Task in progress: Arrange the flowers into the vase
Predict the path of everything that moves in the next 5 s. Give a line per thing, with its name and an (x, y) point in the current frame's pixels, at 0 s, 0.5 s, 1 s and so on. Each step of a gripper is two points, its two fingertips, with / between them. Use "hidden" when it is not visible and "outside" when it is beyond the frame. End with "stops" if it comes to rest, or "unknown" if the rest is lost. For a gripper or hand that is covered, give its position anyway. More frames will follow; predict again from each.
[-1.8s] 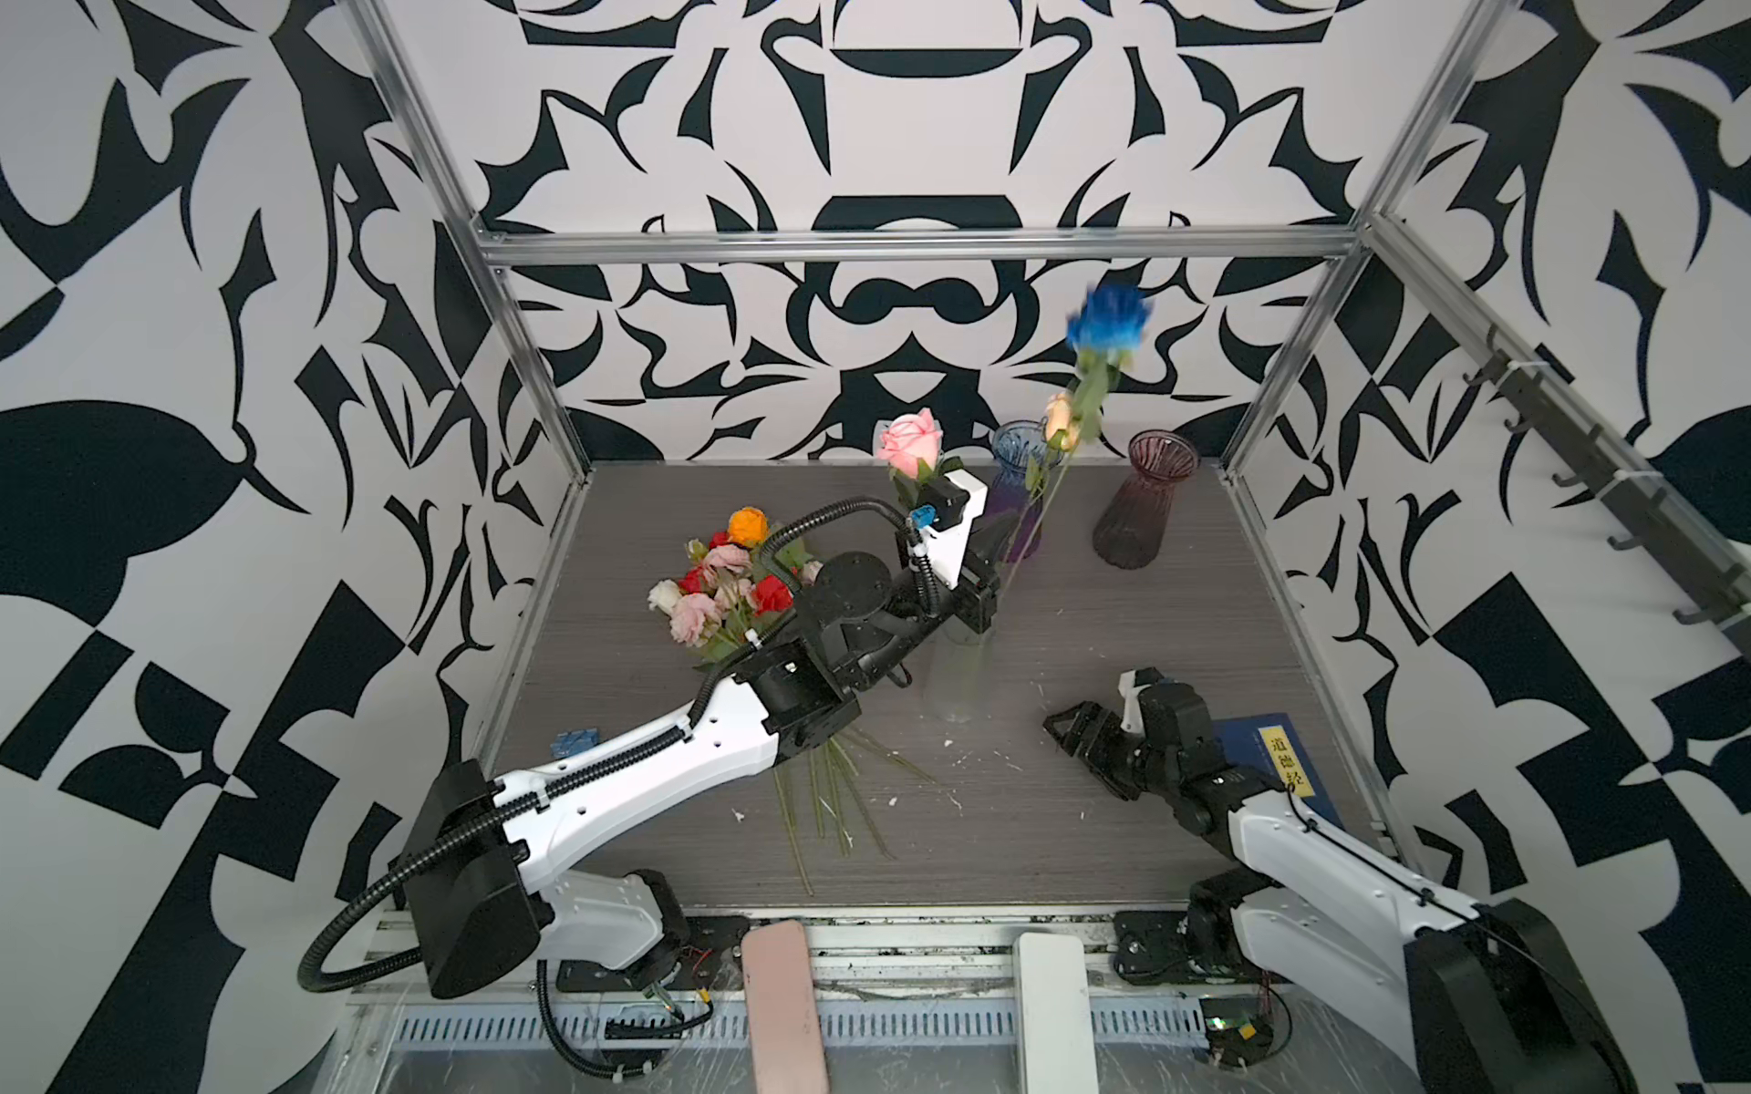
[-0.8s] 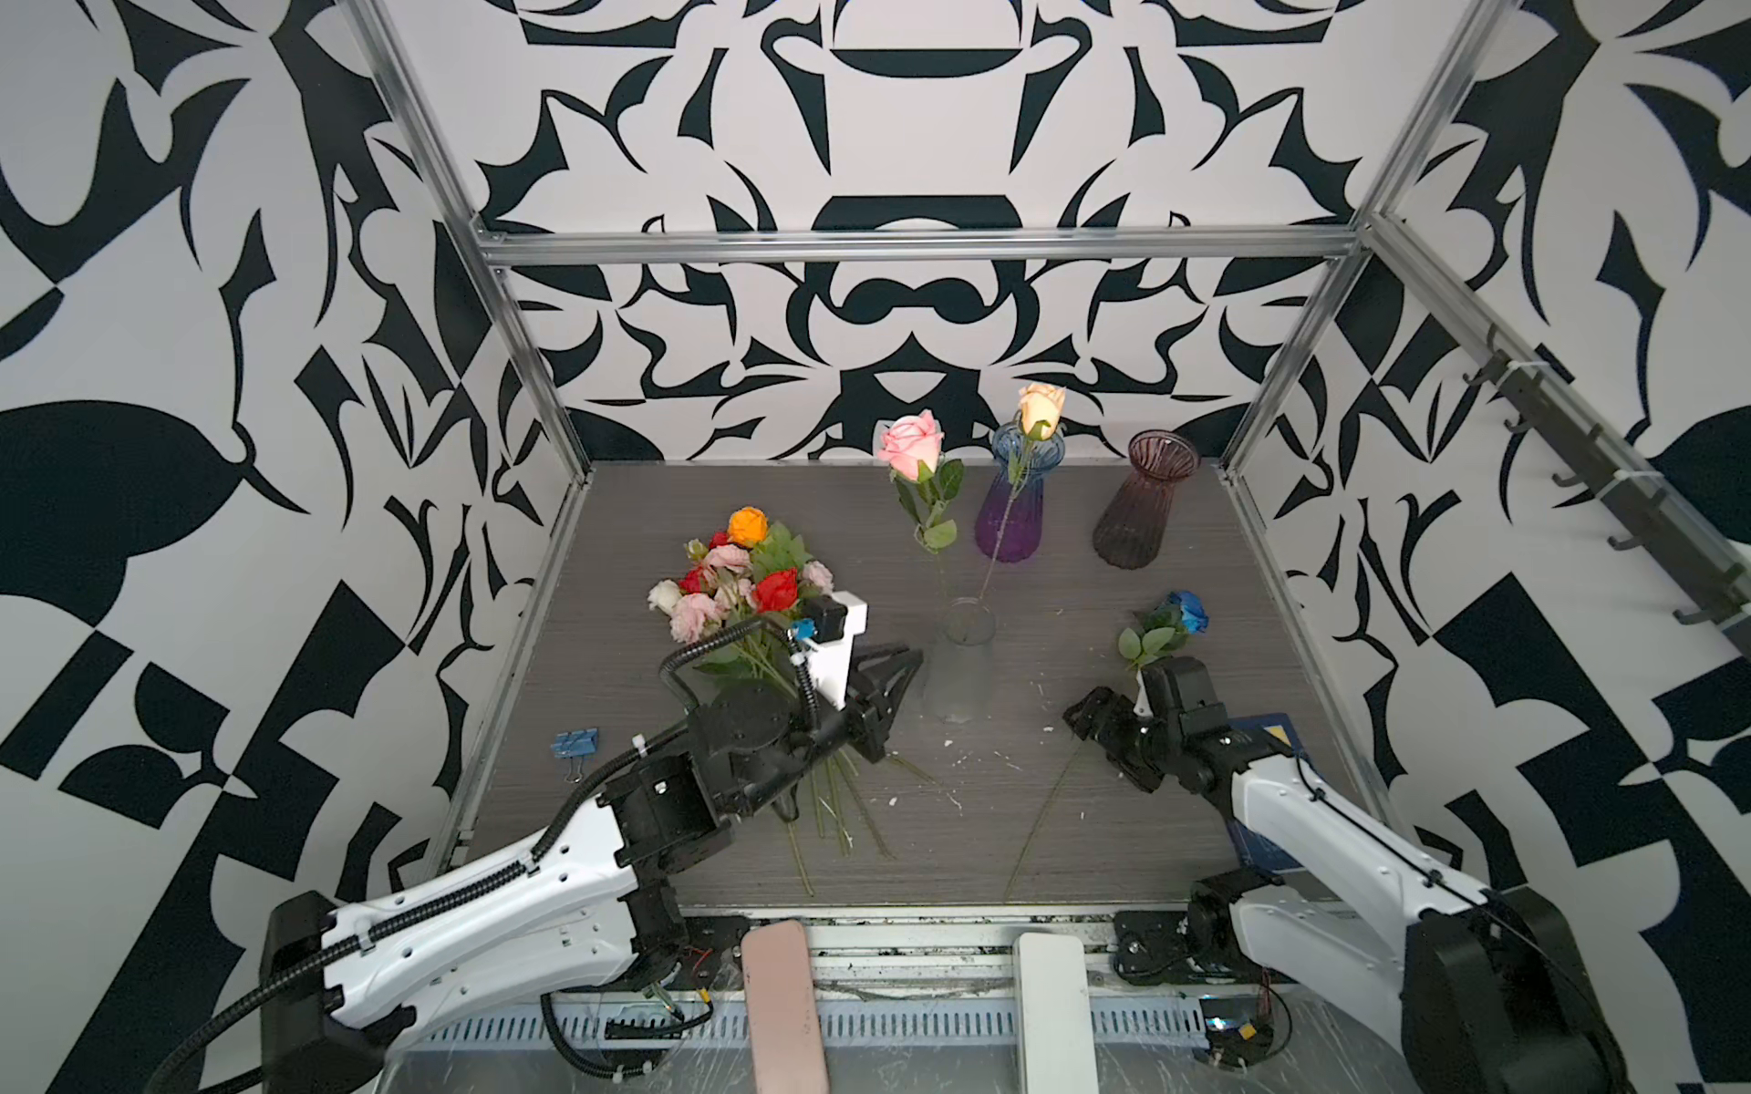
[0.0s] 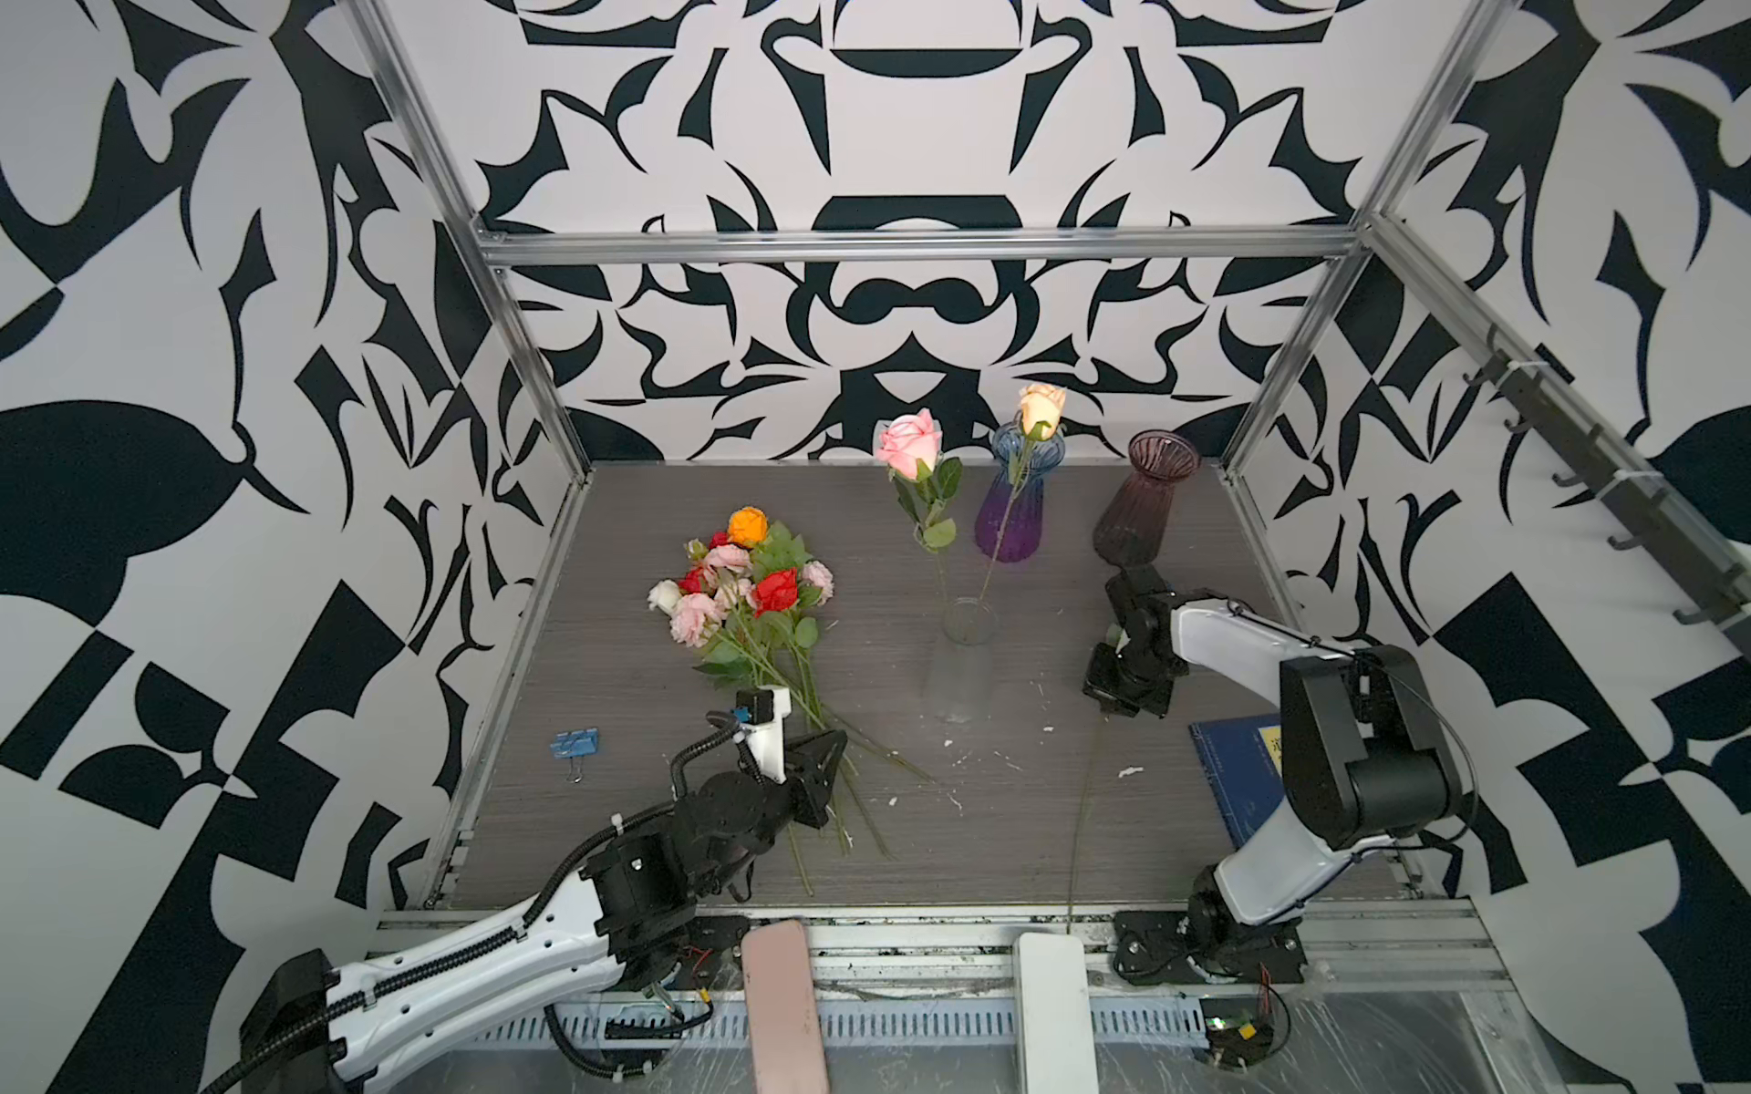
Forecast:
blue rose: (1105, 703) (1277, 543) (1223, 454) (1121, 380) (1159, 301) (1117, 331) (1059, 406) (1025, 467) (1018, 487) stops
robot's left gripper: (835, 734)/(846, 737) (821, 727)/(836, 730) (820, 732)/(839, 733) (818, 730)/(839, 731) (820, 730)/(839, 731) (819, 727)/(838, 728) (819, 726)/(837, 726) (817, 725)/(837, 725) (822, 728)/(871, 734) (906, 704)/(963, 745) (935, 654)/(995, 704)
robot's right gripper: (1104, 707)/(1106, 707) (1194, 585)/(1196, 585) (1171, 481)/(1172, 481) (1002, 502)/(1003, 502) (1078, 395)/(1080, 395) (1046, 426)/(1047, 425) (1014, 468)/(1015, 467) (977, 492)/(1014, 484) (1073, 535)/(1117, 530) (1066, 652)/(1107, 652) (1086, 733)/(1123, 746)

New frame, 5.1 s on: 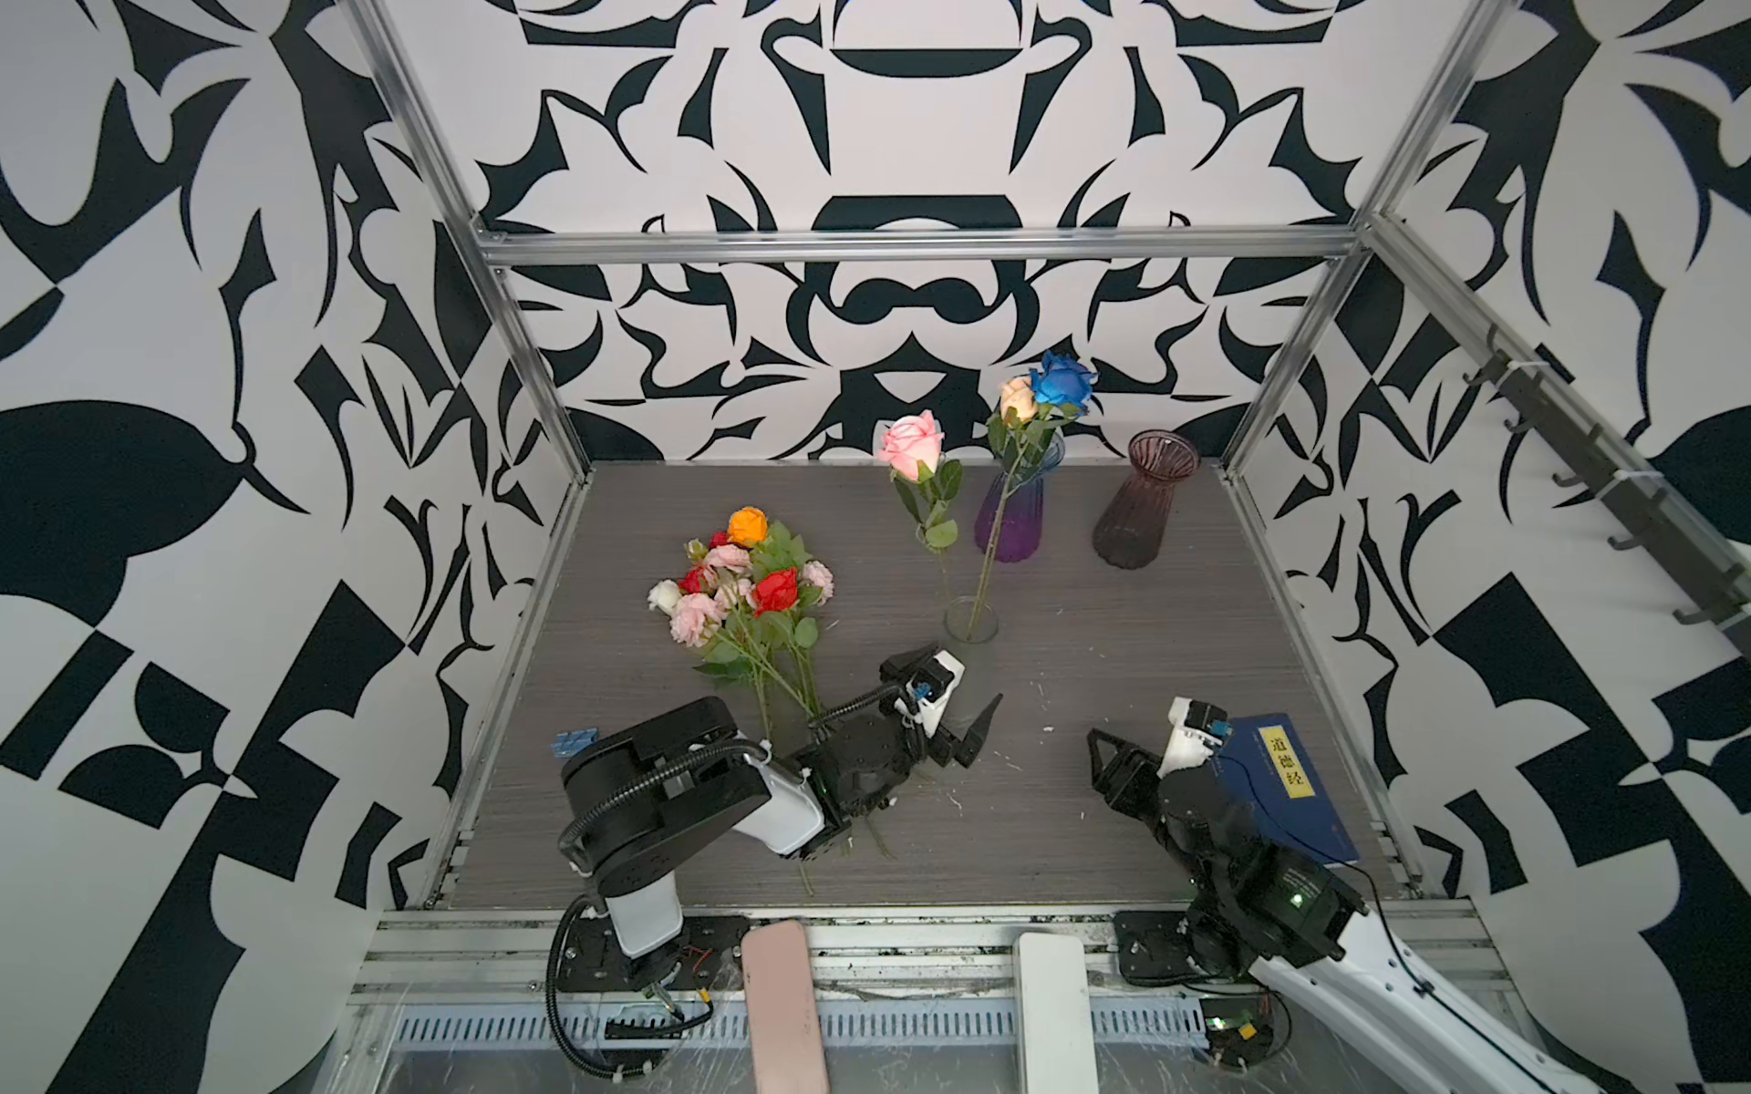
blue rose: (1018, 487) (1020, 484) (1020, 479) (1039, 458) (977, 400) (934, 356) stops
pink rose: (928, 520) (925, 514) (930, 509) (914, 484) (872, 428) (851, 384) (841, 368) stops
peach rose: (996, 509) (996, 506) (996, 501) (991, 475) (936, 420) (899, 377) (895, 363) stops
clear glass vase: (958, 659) (958, 654) (958, 648) (944, 619) (912, 563) (891, 520) (880, 505) stops
robot's left gripper: (938, 646)/(999, 695) (931, 611)/(993, 650) (950, 621)/(990, 649) (939, 595)/(980, 623) (894, 538)/(934, 558) (874, 493)/(913, 509) (860, 477)/(899, 493) (855, 475)/(896, 492) (850, 491)/(902, 514) (847, 517)/(900, 544) (867, 659)/(922, 708)

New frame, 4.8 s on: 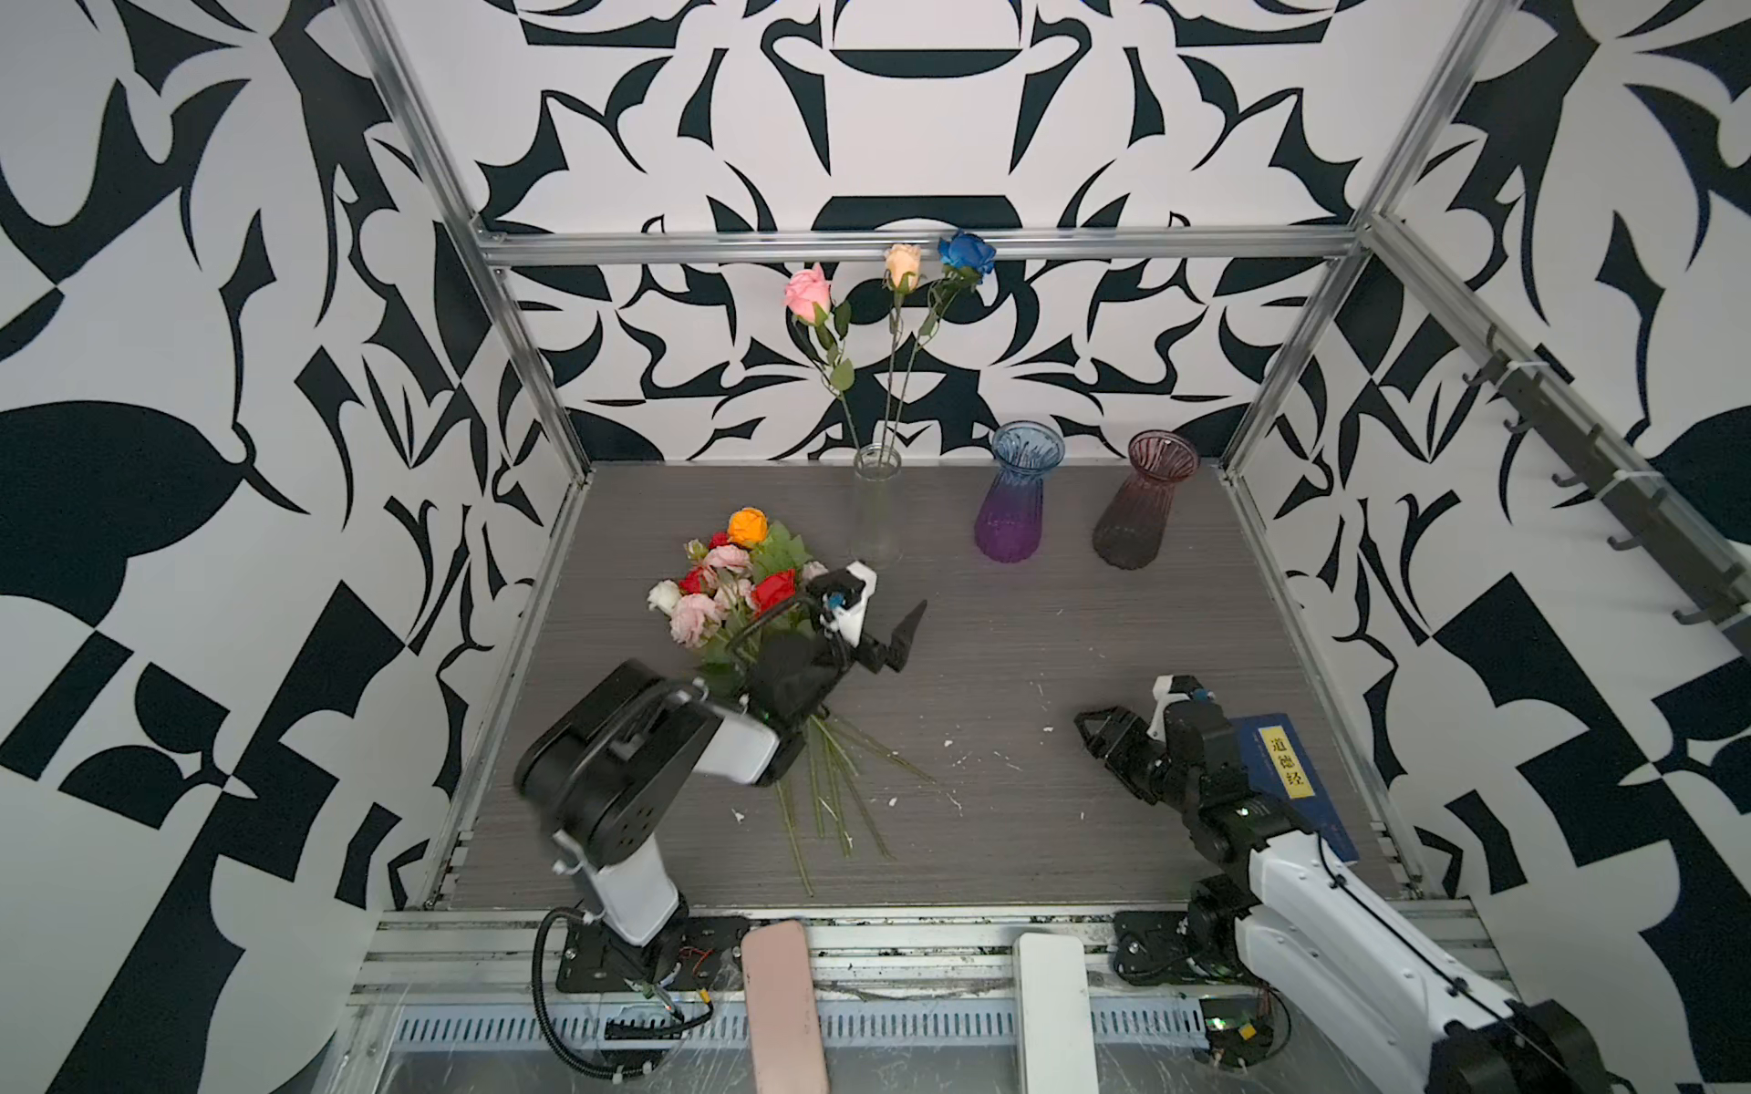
blue-purple glass vase: (1015, 492) (1015, 492) (1015, 492) (1015, 492) (1013, 493) (1001, 497) (992, 523) (989, 562) (1002, 632) (981, 669) (970, 681)
robot's left gripper: (864, 564)/(924, 602) (851, 677)/(902, 715) (862, 702)/(916, 727) (866, 703)/(921, 728) stops
robot's right gripper: (1078, 717)/(1101, 741) (1088, 734)/(1109, 759) (1098, 582)/(1132, 606) (1069, 455)/(1097, 476) (1041, 436)/(1064, 453) (1021, 463)/(1034, 471) (1023, 490)/(1029, 493) (1025, 523)/(1029, 525) (1052, 599)/(1056, 602) (1021, 638)/(1025, 641) (1011, 637)/(1020, 644)

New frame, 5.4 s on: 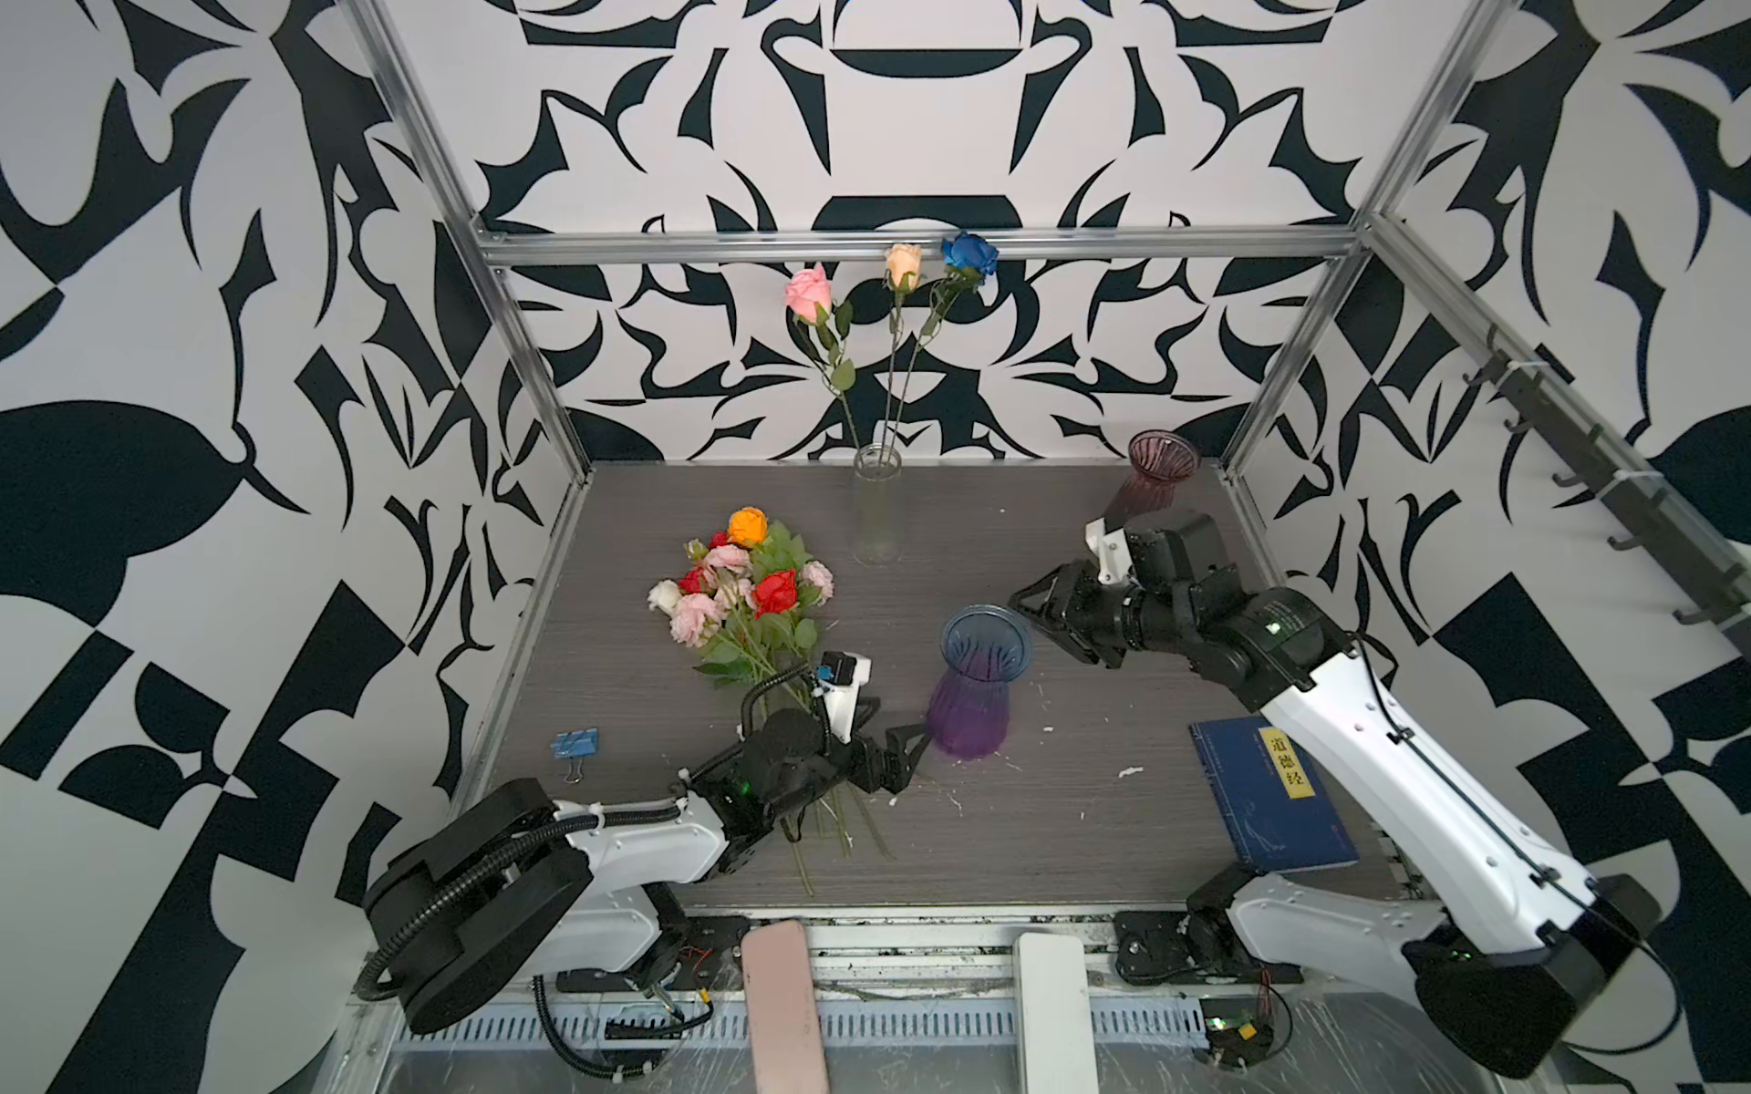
pale pink multi-bloom flower stem: (750, 651) (750, 651) (750, 651) (750, 651) (750, 651) (750, 649) (751, 646) (757, 641) (761, 636) (756, 621) (746, 559)
robot's left gripper: (880, 702)/(932, 728) (876, 699)/(929, 724) (787, 696)/(844, 708) (757, 705)/(813, 695) (734, 680)/(784, 651) (718, 665)/(734, 631) (741, 669)/(752, 635) (752, 663)/(759, 635) (755, 639)/(757, 630) (754, 633)/(755, 631) (723, 569)/(724, 568)
robot's right gripper: (1012, 599)/(1031, 618) (1064, 599)/(1082, 617) (1063, 668)/(1080, 685) (1068, 702)/(1087, 715) (1071, 718)/(1089, 732) (1081, 716)/(1098, 731) stops

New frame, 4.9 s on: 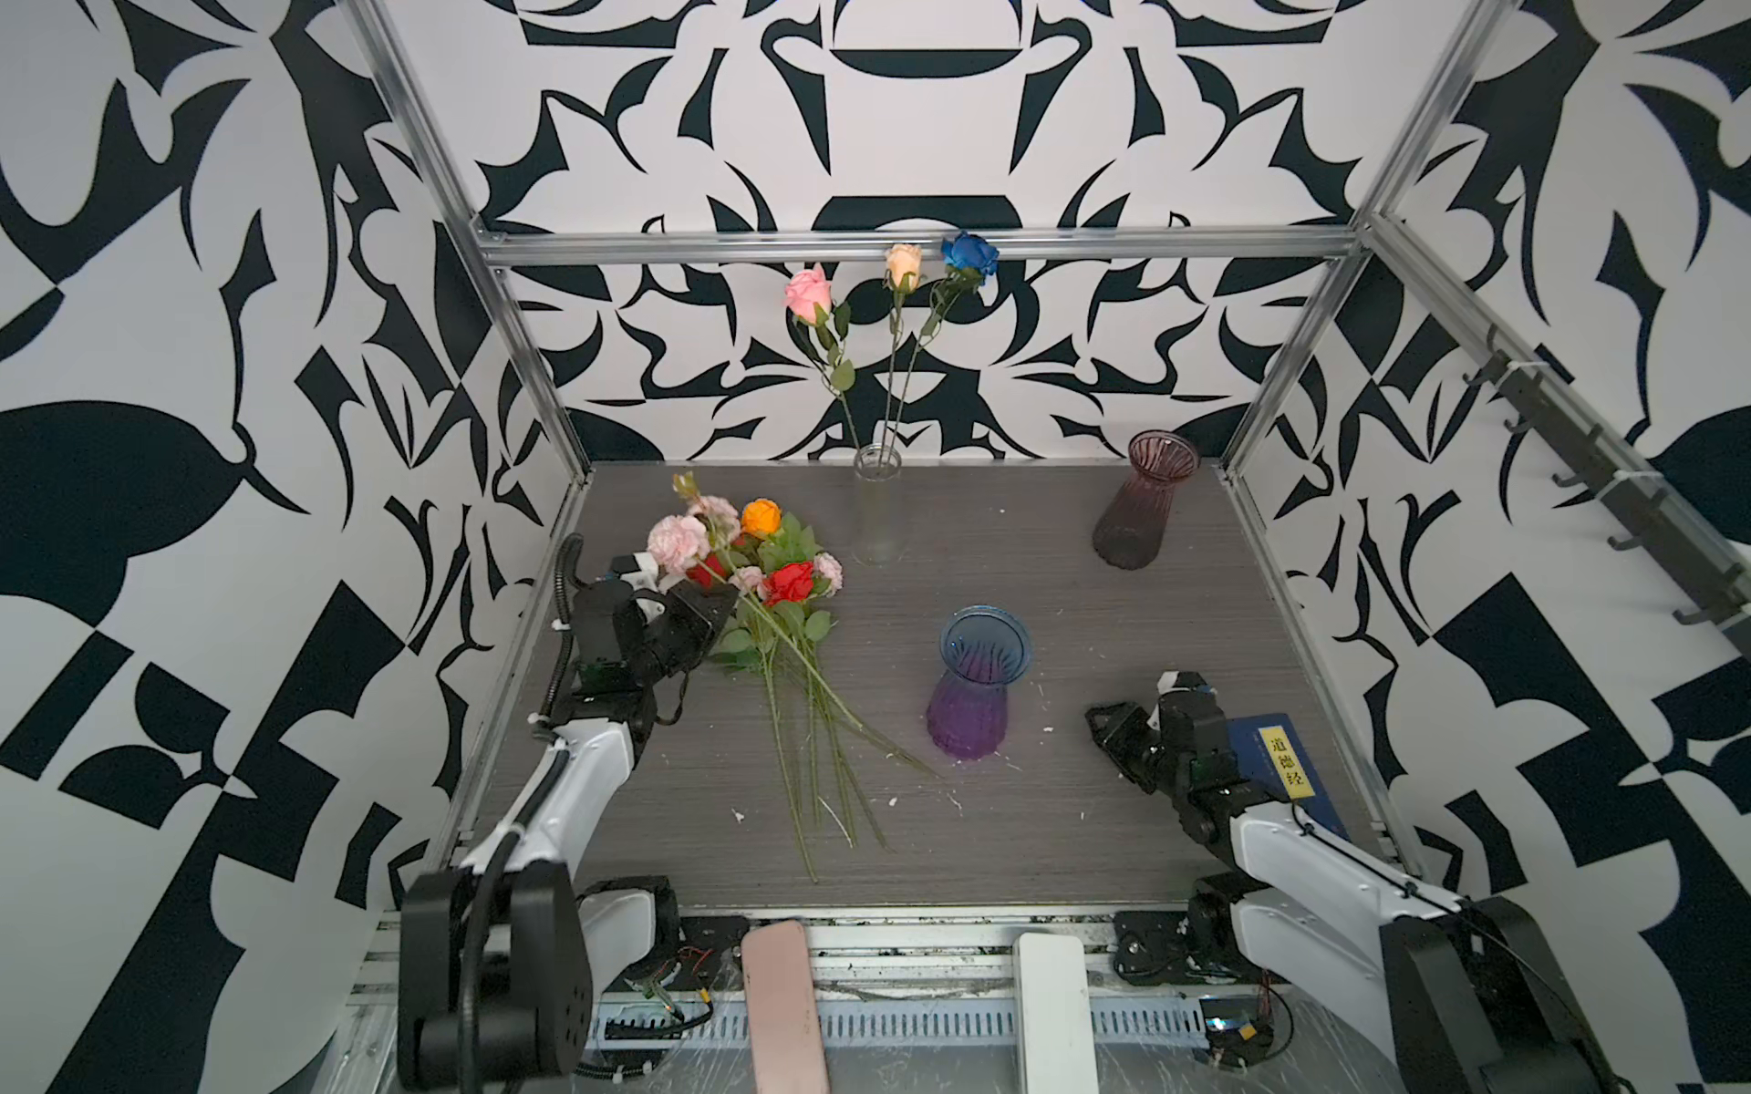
pale pink multi-bloom flower stem: (736, 580) (785, 476) (927, 444) (1024, 481) (1043, 585) stops
robot's left gripper: (734, 591)/(734, 589) (796, 521)/(798, 521) (931, 481)/(933, 481) (1001, 516)/(1003, 518) (904, 582)/(941, 604) (835, 626)/(870, 636) (764, 673)/(794, 667) (769, 665)/(791, 657) (774, 669)/(797, 658) stops

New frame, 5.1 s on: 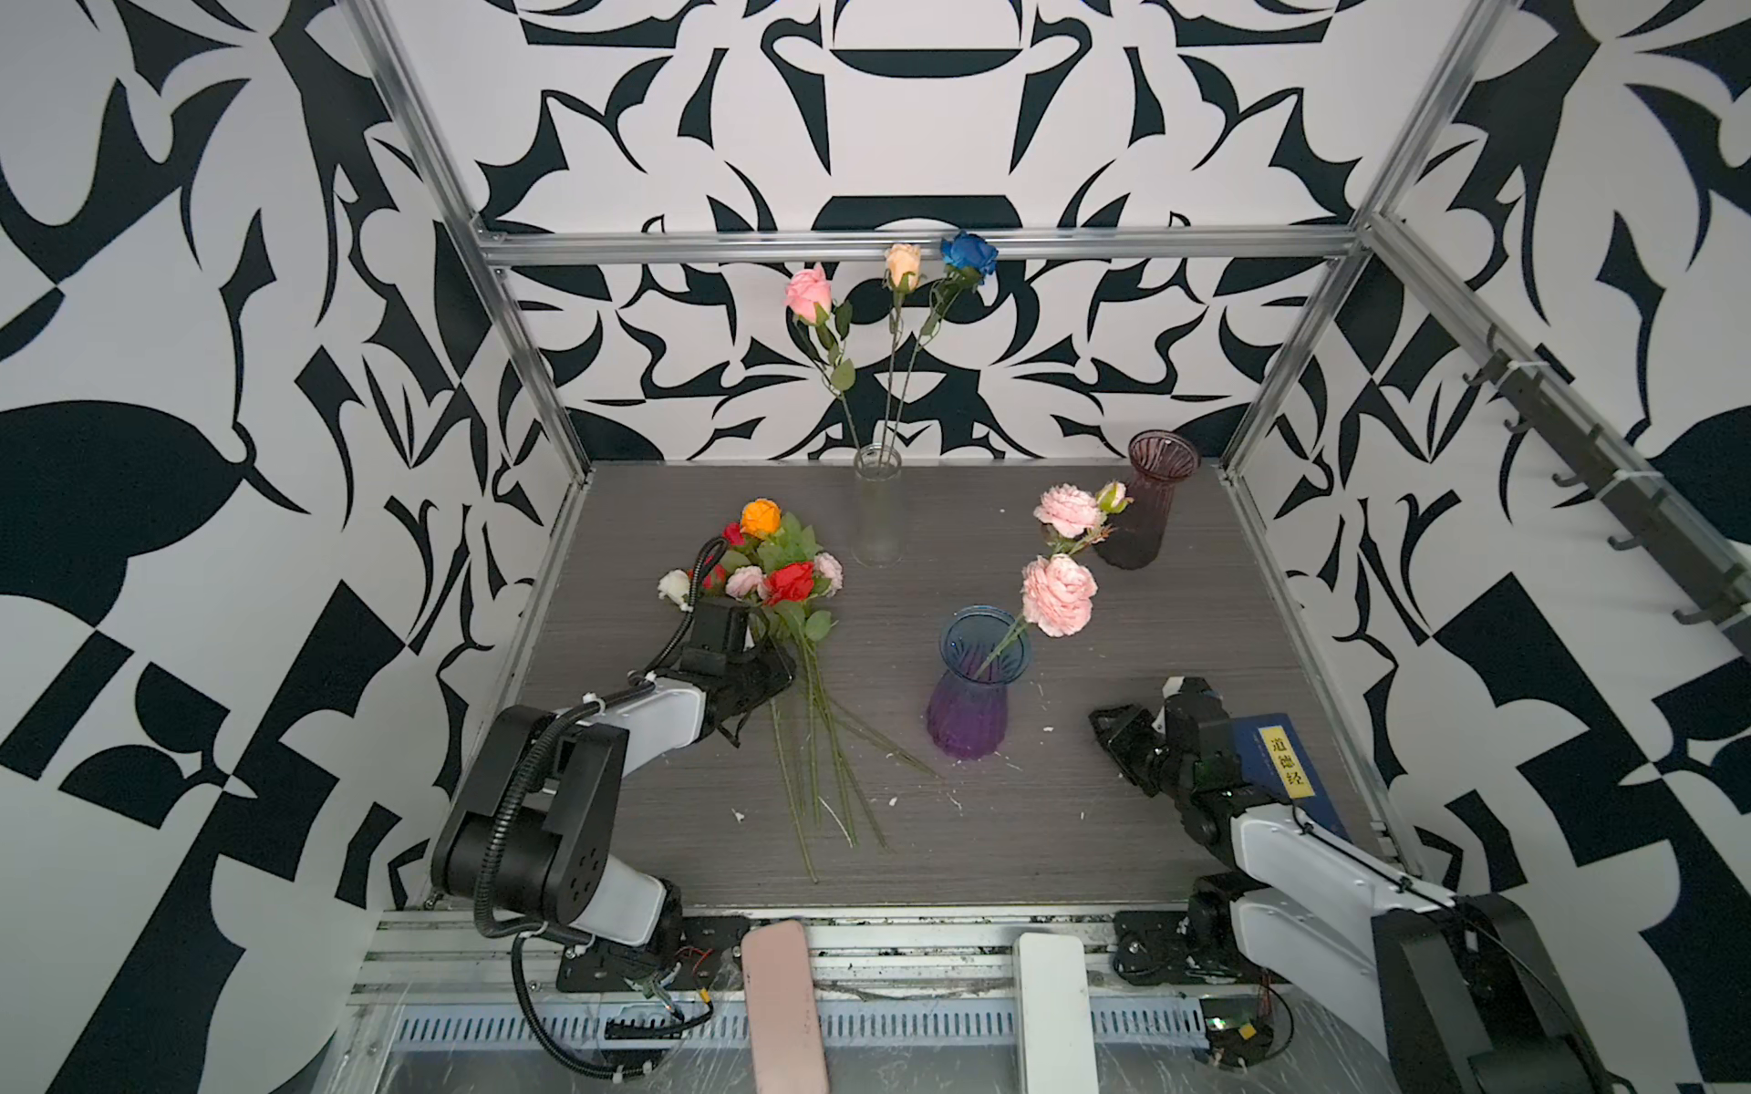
red rose: (774, 640) (767, 642) (768, 596) (774, 537) (780, 479) (862, 429) (971, 377) (977, 457) (906, 581) (859, 606) (862, 596)
robot's left gripper: (784, 669)/(793, 663) (790, 667)/(792, 666) (766, 664)/(768, 663) (757, 629)/(758, 628) (823, 582)/(825, 582) (904, 546)/(906, 547) (1005, 532)/(1007, 534) (997, 588)/(1001, 591) (917, 626)/(969, 659) (791, 744)/(825, 742) (752, 758)/(780, 745)

